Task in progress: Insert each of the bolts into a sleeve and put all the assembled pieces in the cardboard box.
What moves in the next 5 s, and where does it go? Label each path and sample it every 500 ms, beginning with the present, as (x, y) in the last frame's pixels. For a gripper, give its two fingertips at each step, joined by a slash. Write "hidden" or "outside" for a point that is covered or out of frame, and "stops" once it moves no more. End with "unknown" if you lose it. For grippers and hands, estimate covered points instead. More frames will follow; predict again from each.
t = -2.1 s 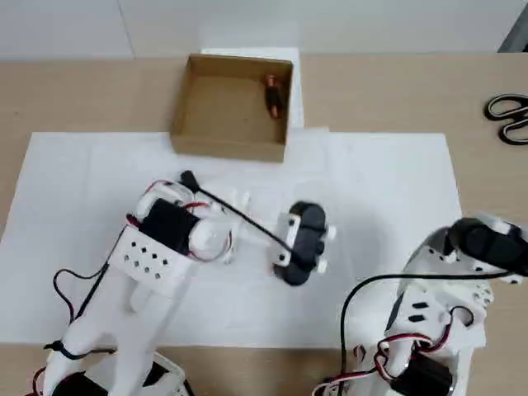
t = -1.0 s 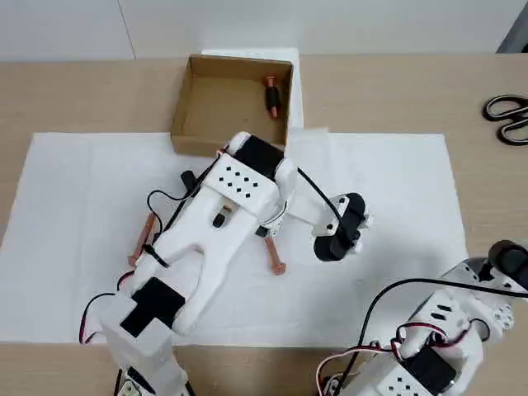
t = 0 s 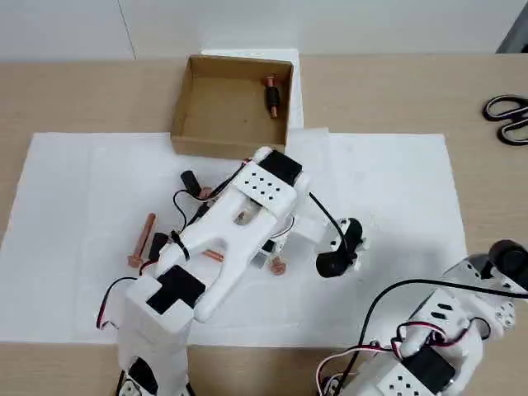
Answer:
copper bolt: (271, 247) (271, 247) (274, 244) (286, 216) hidden hidden (211, 135) (209, 102) (257, 143) (266, 156) (275, 154)
black sleeve: hidden hidden hidden hidden hidden (327, 191) (311, 183) (280, 190) (287, 183) (295, 180) (289, 184)
left gripper: (258, 260)/(281, 247) (262, 257)/(284, 246) (272, 255)/(287, 244) (289, 231)/(300, 220) (276, 192)/(287, 186) (242, 151)/(253, 153) (204, 134)/(218, 138) (198, 101)/(217, 103) (238, 142)/(264, 144) (249, 152)/(272, 157) (259, 149)/(281, 153)
right gripper: (474, 258)/(490, 256) (474, 258)/(490, 256) (474, 258)/(490, 256) (474, 258)/(490, 256) (425, 237)/(442, 233) (344, 202)/(362, 196) (300, 183)/(321, 173) (269, 191)/(288, 179) (276, 184)/(295, 173) (284, 181)/(304, 170) (278, 185)/(298, 174)

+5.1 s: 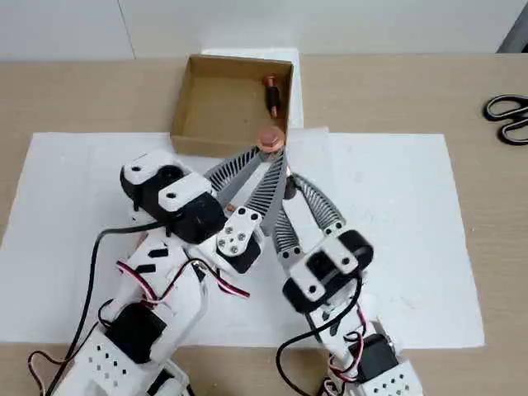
copper bolt: (277, 153) (277, 156) (278, 163) (281, 171) (283, 172) (290, 184) (309, 183) (356, 181) hidden hidden hidden
black sleeve: (287, 185) (287, 185) (289, 185) (292, 182) (290, 183) (290, 185) (309, 186) (356, 188) hidden hidden hidden
left gripper: (261, 148)/(283, 151) (260, 151)/(282, 155) (261, 158)/(283, 162) (267, 172)/(291, 178) (277, 185)/(309, 203) (267, 172)/(299, 189) (231, 162)/(256, 177) (179, 153)/(188, 154) (154, 158)/(161, 159) (144, 160)/(150, 161) (148, 162)/(153, 163)
right gripper: (276, 186)/(295, 175) (276, 186)/(295, 175) (278, 185)/(297, 174) (281, 182)/(301, 172) (279, 183)/(299, 172) (278, 183)/(299, 172) (297, 182)/(319, 173) (346, 181)/(368, 176) (324, 141)/(344, 135) (290, 109)/(306, 104) (257, 89)/(272, 85)

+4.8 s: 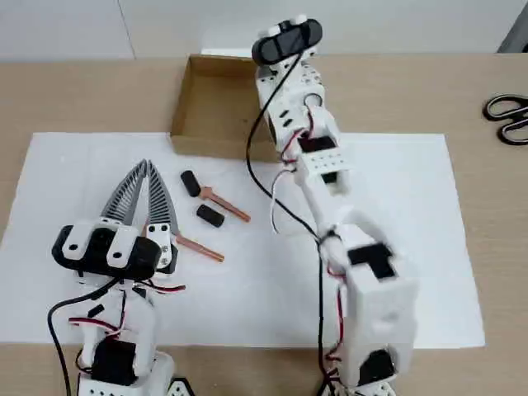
left gripper: (144, 160)/(150, 161) (151, 164)/(157, 164) (143, 164)/(149, 164) (92, 167)/(99, 168) (6, 197)/(15, 196) (5, 211)/(13, 209) stops
right gripper: (263, 93)/(278, 89) (251, 88)/(267, 85) (254, 99)/(271, 96) (242, 105)/(264, 99) (207, 140)/(230, 132) (186, 171)/(209, 161) (182, 187)/(205, 177) (182, 171)/(208, 161) (179, 167)/(205, 157) (182, 184)/(206, 175) (191, 185)/(210, 177)

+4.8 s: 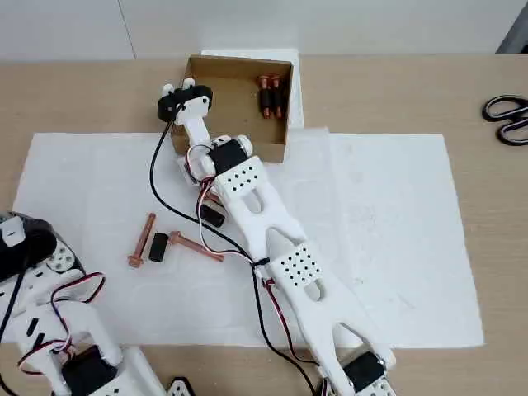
black sleeve: hidden hidden hidden hidden (292, 203) (295, 212) (298, 219) stops
right gripper: (186, 185)/(208, 177) (197, 185)/(212, 177) (226, 188)/(242, 182) (255, 191)/(271, 187) (285, 201)/(301, 199) (286, 207)/(305, 205) (288, 206)/(309, 204) (286, 180)/(312, 177) (279, 186)/(308, 180) (278, 206)/(306, 201) (281, 210)/(308, 207)

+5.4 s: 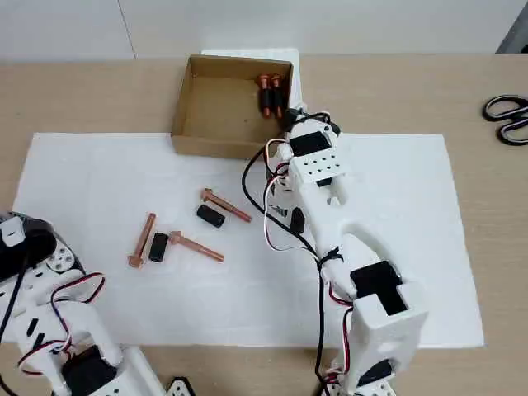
black sleeve: (298, 219) (298, 219) (297, 220) (296, 211) (306, 201) (330, 205) (345, 208) hidden hidden (338, 210) hidden
left gripper: (3, 214)/(12, 212) (3, 214)/(12, 212) (3, 214)/(12, 212) (15, 208)/(24, 206) (47, 202)/(57, 201) (80, 207)/(93, 207) (116, 189)/(130, 187) (158, 164)/(176, 157) (192, 182)/(210, 174) (200, 196)/(219, 187) (206, 205)/(225, 195)
right gripper: (284, 213)/(309, 211) (285, 219)/(309, 217) (286, 220)/(307, 219) (286, 209)/(306, 208) (296, 200)/(316, 198) (319, 206)/(339, 202) (333, 210)/(353, 205) (332, 215)/(351, 209) stops

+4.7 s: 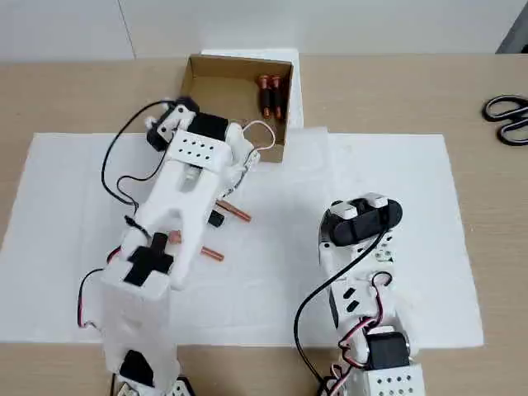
black sleeve: (338, 210) hidden hidden hidden hidden hidden (332, 202) (319, 185) (319, 184) (317, 184) (310, 186)
copper bolt: (225, 205) (225, 205) (225, 205) (225, 205) (226, 204) (232, 192) (242, 163) (242, 165) (278, 142) (299, 132) (297, 142)
black sleeve: (210, 215) (210, 215) (210, 215) (210, 216) (203, 226) (198, 233) (198, 233) (198, 233) hidden hidden hidden
left gripper: (204, 202)/(223, 192) (207, 206)/(227, 197) (198, 211)/(214, 196) (203, 212)/(216, 200) (208, 209)/(218, 199) (218, 194)/(228, 184) (230, 161)/(241, 153) (233, 157)/(248, 155) (265, 128)/(289, 132) (284, 115)/(312, 122) (282, 127)/(309, 132)
right gripper: (329, 210)/(348, 205) (328, 219)/(347, 213) (328, 219)/(347, 213) (328, 219)/(347, 213) (328, 219)/(347, 213) (328, 216)/(347, 210) (321, 201)/(342, 194) (307, 181)/(328, 172) (307, 181)/(328, 171) (305, 182)/(326, 172) (299, 185)/(319, 174)

